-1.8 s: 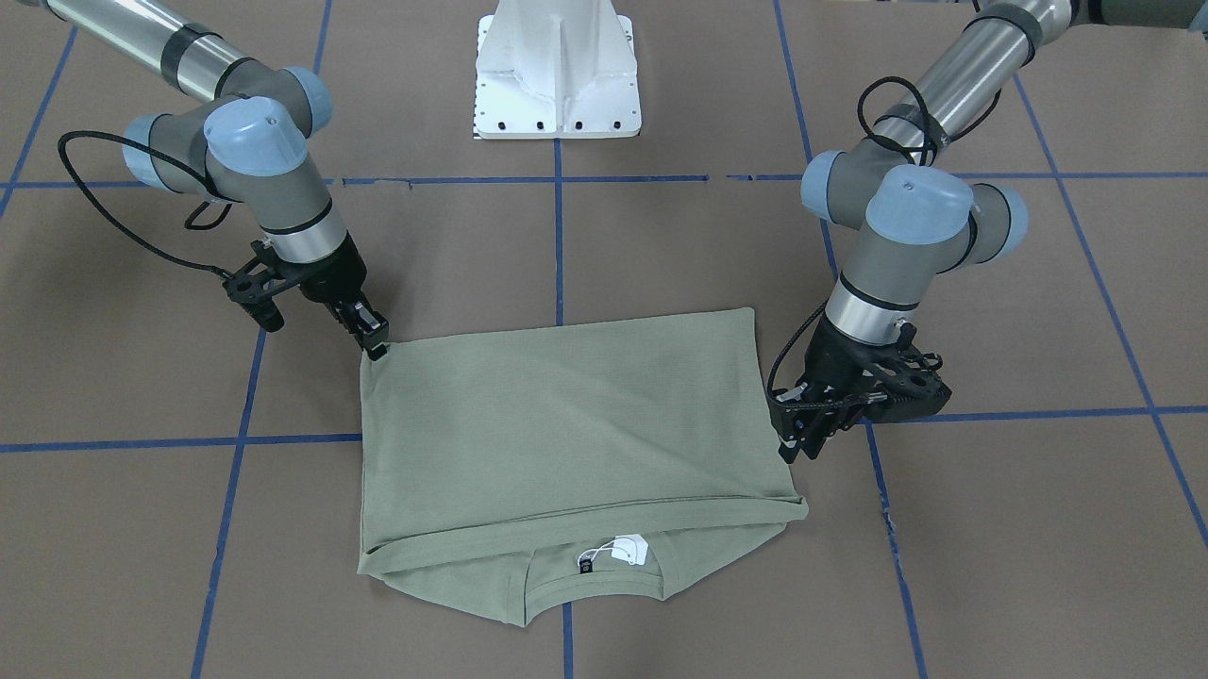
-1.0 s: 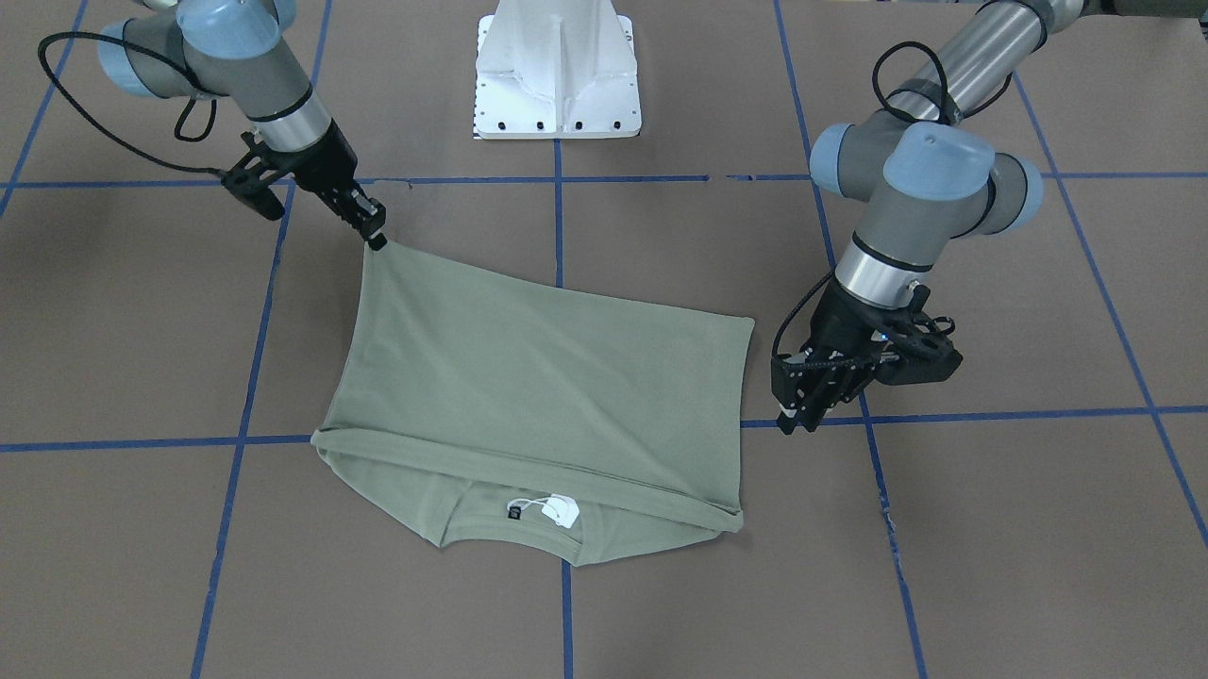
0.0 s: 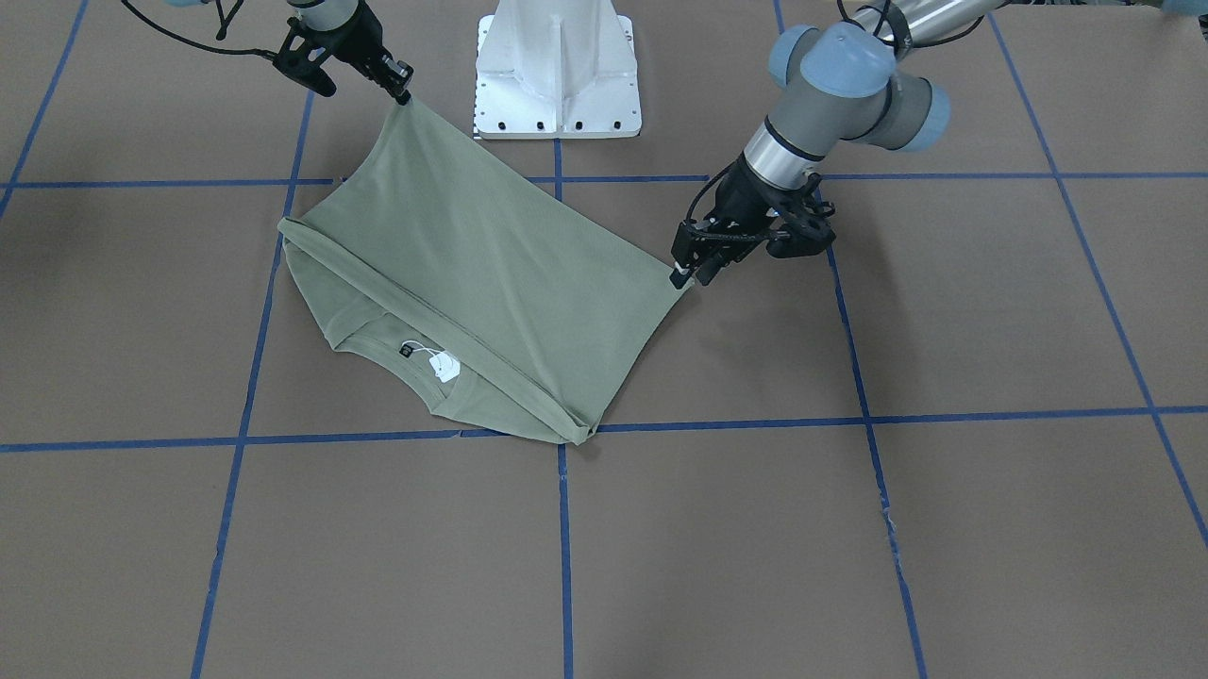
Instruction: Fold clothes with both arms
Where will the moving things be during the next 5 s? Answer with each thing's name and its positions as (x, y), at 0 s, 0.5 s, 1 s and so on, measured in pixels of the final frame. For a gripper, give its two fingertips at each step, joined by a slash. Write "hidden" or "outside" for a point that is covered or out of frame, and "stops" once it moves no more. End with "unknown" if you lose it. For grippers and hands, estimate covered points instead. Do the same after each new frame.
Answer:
olive green T-shirt: (470, 285) (468, 276) (467, 266) (470, 266) (485, 284) (510, 326) (535, 367) (547, 388) (555, 401) stops
robot's left gripper: (698, 286)/(674, 289) (687, 275)/(661, 280) (683, 274)/(660, 279) (671, 277)/(670, 277) (696, 333)/(694, 334) (713, 466)/(712, 467) (678, 543)/(677, 544) (686, 574)/(684, 575) (718, 587)/(709, 590) (782, 554)/(753, 561) (792, 504)/(763, 508)
robot's right gripper: (406, 103)/(404, 102) (407, 86)/(406, 85) (408, 81)/(407, 80) (413, 77)/(408, 74) (428, 78)/(394, 60) (422, 99)/(384, 77) (404, 141)/(370, 119) (396, 177)/(361, 157) (427, 227)/(382, 205) (457, 243)/(397, 228) (471, 236)/(407, 235)

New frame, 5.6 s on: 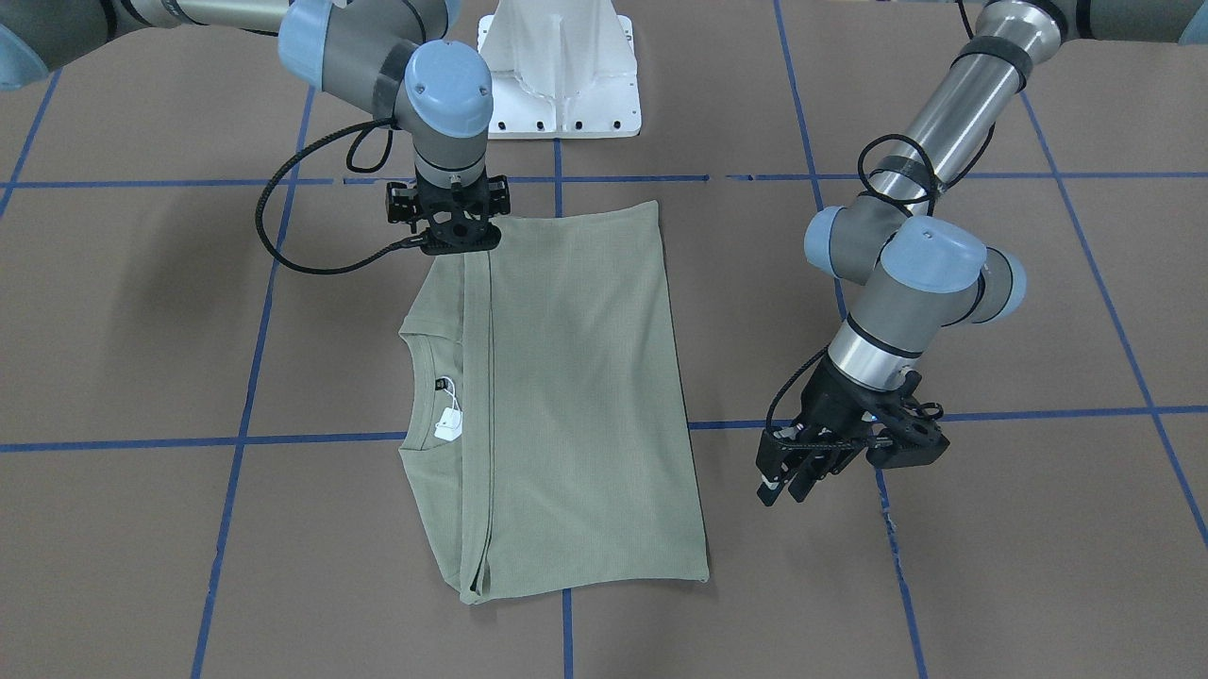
robot's left gripper: (793, 500)/(763, 504) (796, 494)/(766, 497) (799, 492)/(769, 496) (800, 492)/(770, 495) (797, 489)/(767, 492) (796, 480)/(766, 482) (813, 459)/(784, 460) (816, 458)/(787, 459) (820, 459)/(791, 460) (824, 458)/(795, 459) (828, 446)/(799, 447)
robot's right gripper: (482, 226)/(419, 234) (488, 233)/(427, 244) (489, 233)/(429, 243) (463, 238)/(403, 247) (396, 208)/(333, 218) (408, 208)/(344, 219) (457, 272)/(392, 284) (478, 320)/(414, 333) (447, 356)/(381, 369) (385, 370)/(312, 383) (426, 344)/(351, 347)

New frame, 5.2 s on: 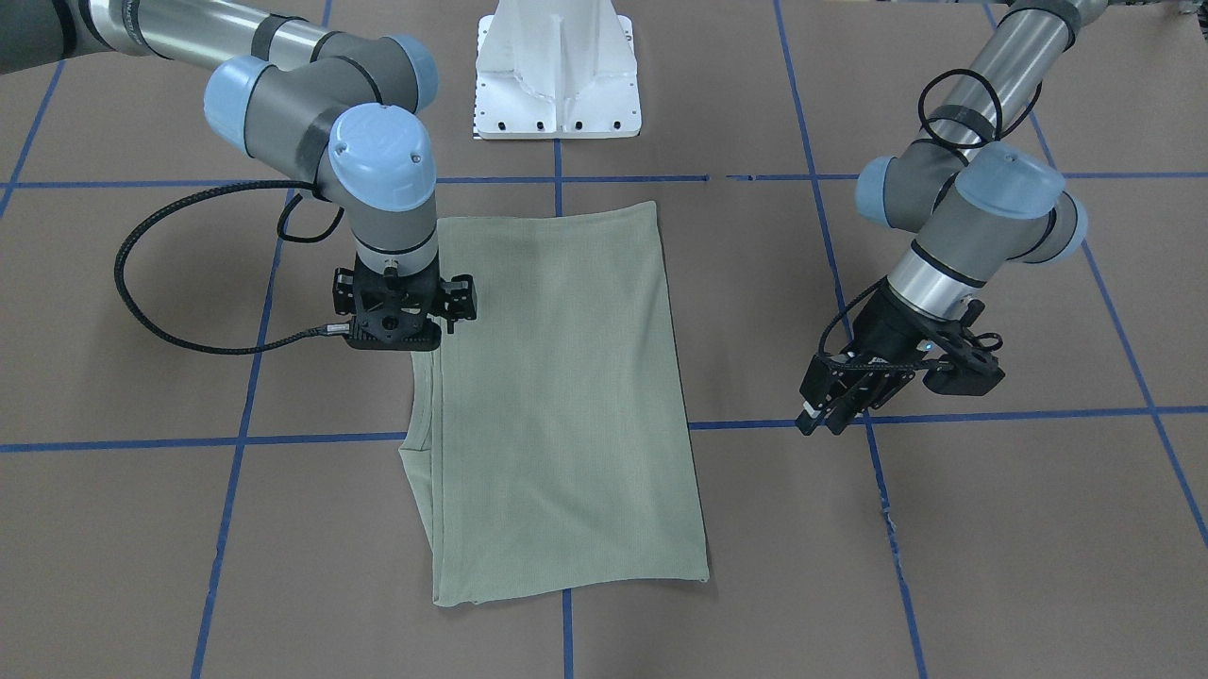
robot's left gripper: (829, 435)/(801, 435) (824, 421)/(796, 420) (826, 420)/(799, 419) (828, 420)/(800, 420) (828, 420)/(800, 420) (828, 421)/(800, 420) (828, 420)/(800, 419) (829, 420)/(801, 419) (823, 410)/(796, 409) (762, 342)/(739, 346) (689, 266)/(663, 274)
robot's right gripper: (445, 329)/(371, 327) (477, 293)/(416, 277) (497, 264)/(449, 237) (485, 260)/(443, 231) (480, 259)/(443, 233) (475, 258)/(444, 236) (466, 254)/(451, 243) (463, 241)/(461, 239) (464, 237)/(461, 235) stops

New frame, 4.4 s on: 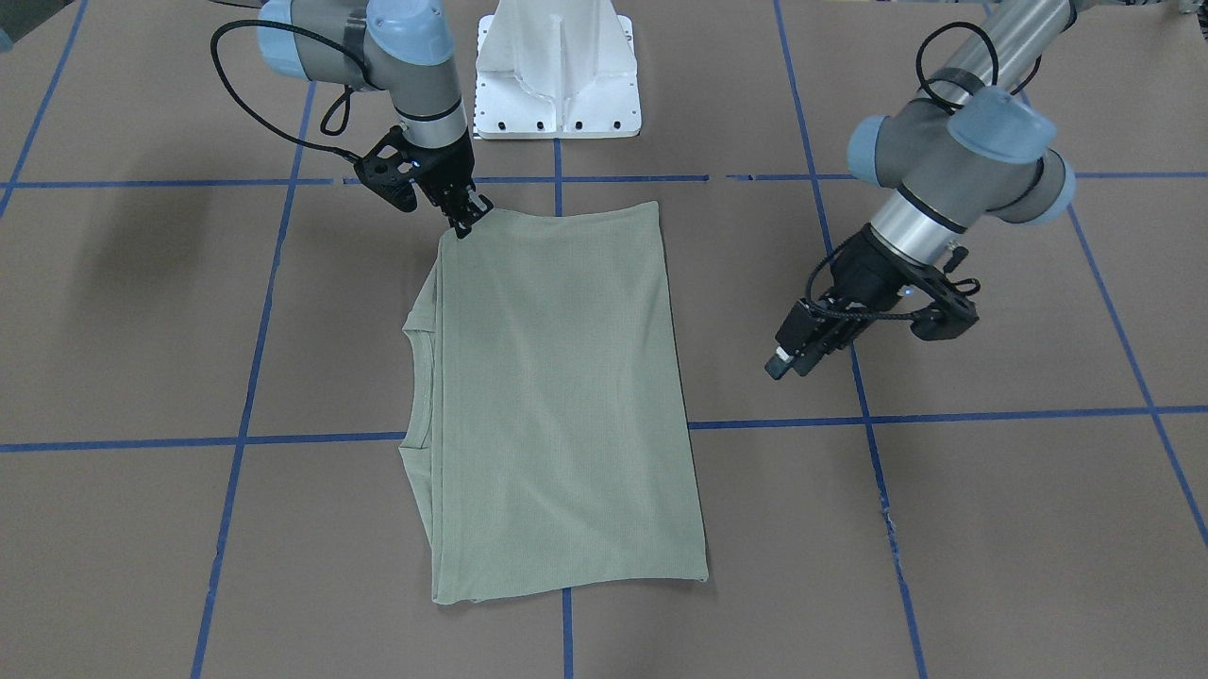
olive green T-shirt: (555, 405) (555, 404) (555, 403) (555, 402) (555, 402) (554, 399) (548, 367) (541, 335) (542, 360) (544, 391) (546, 420)
robot's left gripper: (786, 366)/(762, 369) (702, 281)/(676, 289) (665, 234)/(640, 243) (666, 211)/(640, 222) (663, 209)/(640, 218) (651, 214)/(649, 214) (640, 185)/(638, 185) (624, 129)/(623, 129) (638, 192)/(637, 192) (667, 309)/(666, 309) (669, 390)/(668, 391)
robot's right gripper: (463, 236)/(461, 234) (465, 231)/(462, 230) (466, 227)/(464, 226) (467, 226)/(464, 224) (467, 226)/(464, 224) (466, 225)/(464, 224) (464, 206)/(462, 204) (454, 168)/(452, 167) (440, 219)/(437, 217) (446, 335)/(444, 332) (446, 425)/(443, 422)

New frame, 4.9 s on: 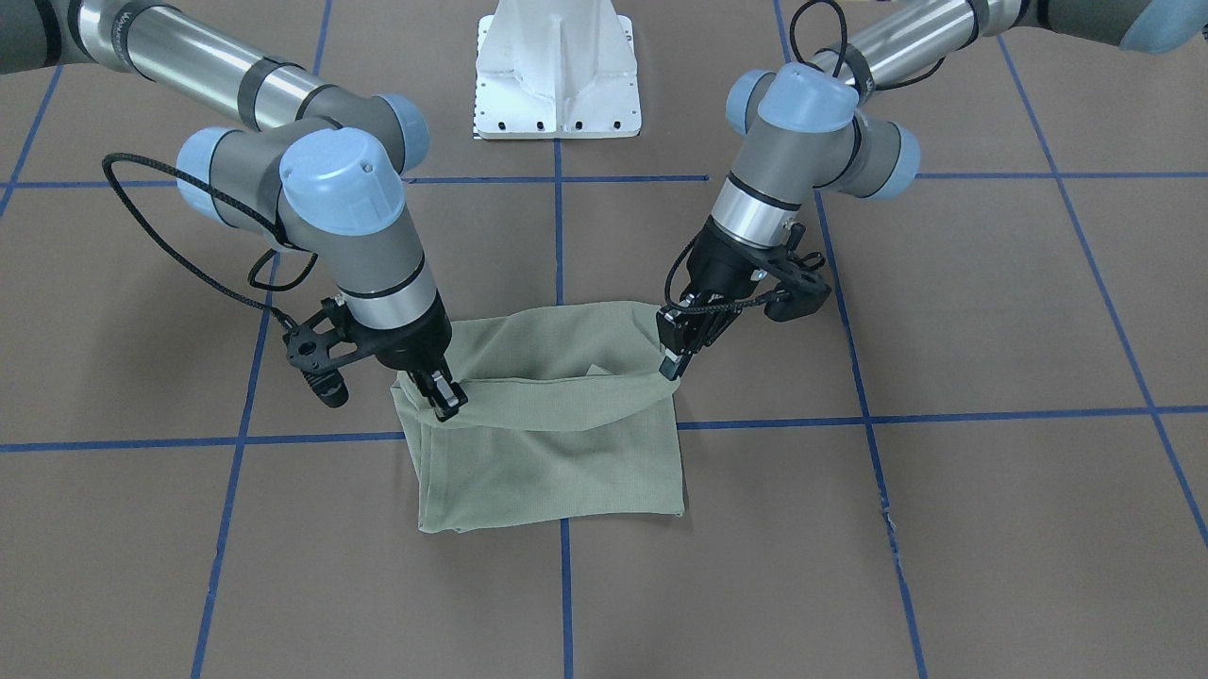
olive green T-shirt: (546, 417) (546, 438) (541, 442) stops
robot's left gripper: (669, 380)/(668, 380) (690, 462)/(689, 463) (752, 498)/(724, 506) (834, 486)/(802, 487) (1035, 452)/(1001, 443) outside/(1206, 384) outside outside outside outside outside
robot's right gripper: (447, 415)/(445, 412) (431, 481)/(428, 477) (360, 544)/(318, 520) (247, 558)/(177, 533) outside outside outside outside outside outside outside

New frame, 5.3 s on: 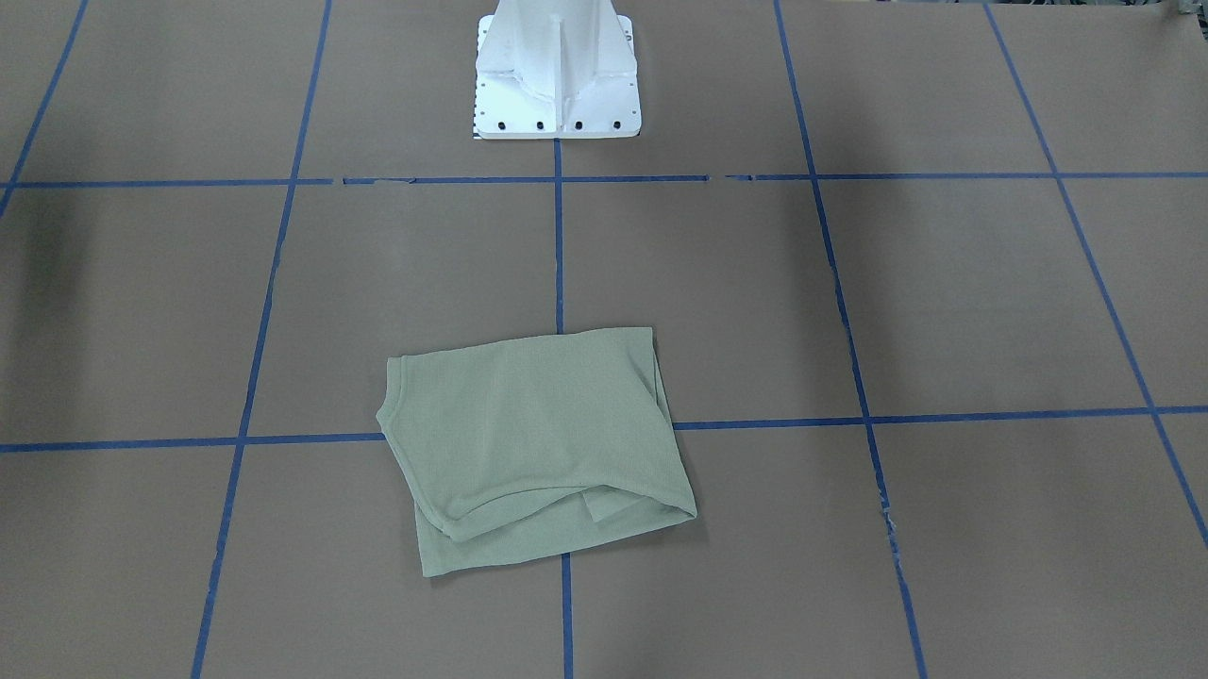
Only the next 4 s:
robot's left gripper: outside outside/(1204, 194) outside/(1166, 182) outside/(1153, 182) outside/(1156, 203) outside/(1175, 208) outside stops

